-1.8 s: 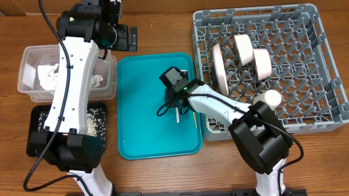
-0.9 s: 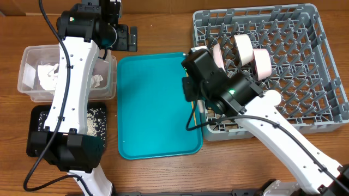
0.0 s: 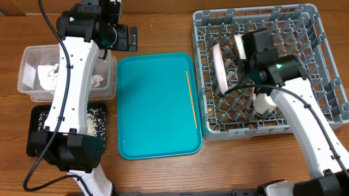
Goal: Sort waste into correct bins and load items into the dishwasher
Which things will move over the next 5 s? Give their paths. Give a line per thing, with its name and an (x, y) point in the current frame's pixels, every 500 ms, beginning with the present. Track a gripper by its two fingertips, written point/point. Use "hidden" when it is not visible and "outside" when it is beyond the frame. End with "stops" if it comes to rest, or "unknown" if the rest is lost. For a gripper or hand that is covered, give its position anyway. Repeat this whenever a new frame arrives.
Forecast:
white plastic fork: (251, 74) (245, 82) (239, 91) (235, 96) (235, 96) hidden (235, 96) stops
robot's right gripper: (253, 70)/(253, 70) (241, 79)/(241, 79) (235, 81)/(247, 79) (231, 74)/(253, 72) (190, 98)/(210, 87) (161, 99)/(177, 93) (166, 95)/(180, 94) (174, 91)/(189, 90) stops

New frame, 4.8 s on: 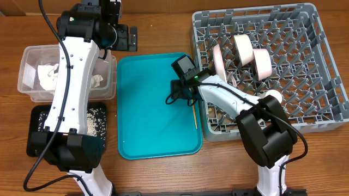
wooden chopstick: (191, 100) (191, 100) (191, 100) (191, 100) (190, 101) (186, 102) (182, 103) (180, 102) (182, 95) (217, 90) (236, 90)
robot's right gripper: (175, 91)/(190, 91) (173, 95)/(189, 93) (176, 95)/(192, 91) (177, 94)/(193, 91) (176, 94)/(191, 91) (173, 96)/(187, 94) (177, 96)/(182, 95) (178, 96)/(178, 96) (178, 87)/(178, 87) (214, 73)/(214, 73) (248, 70)/(248, 70)

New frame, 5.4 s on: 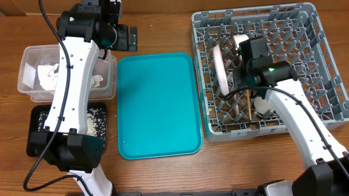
wooden chopstick: (247, 90) (245, 92) (243, 99) stops
robot's right gripper: (245, 77)/(245, 77) (241, 80)/(244, 79) (238, 84)/(249, 82) (229, 71)/(259, 67) (227, 73)/(257, 69) (230, 70)/(261, 66) (252, 92)/(287, 83) (250, 111)/(281, 102) (241, 112)/(270, 102) (237, 113)/(265, 104) (243, 112)/(270, 108)

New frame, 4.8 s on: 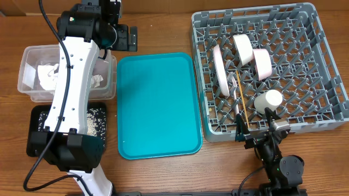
robot's left gripper: (105, 42)/(134, 42) (105, 42)/(134, 42) (105, 42)/(134, 42) (105, 42)/(134, 42) (106, 44)/(135, 44) (104, 35)/(142, 41) (81, 83)/(123, 92) (97, 91)/(131, 95) (98, 109)/(124, 106) (102, 116)/(127, 113) (99, 115)/(128, 117)
robot's right gripper: (238, 114)/(264, 108) (244, 112)/(272, 108) stops

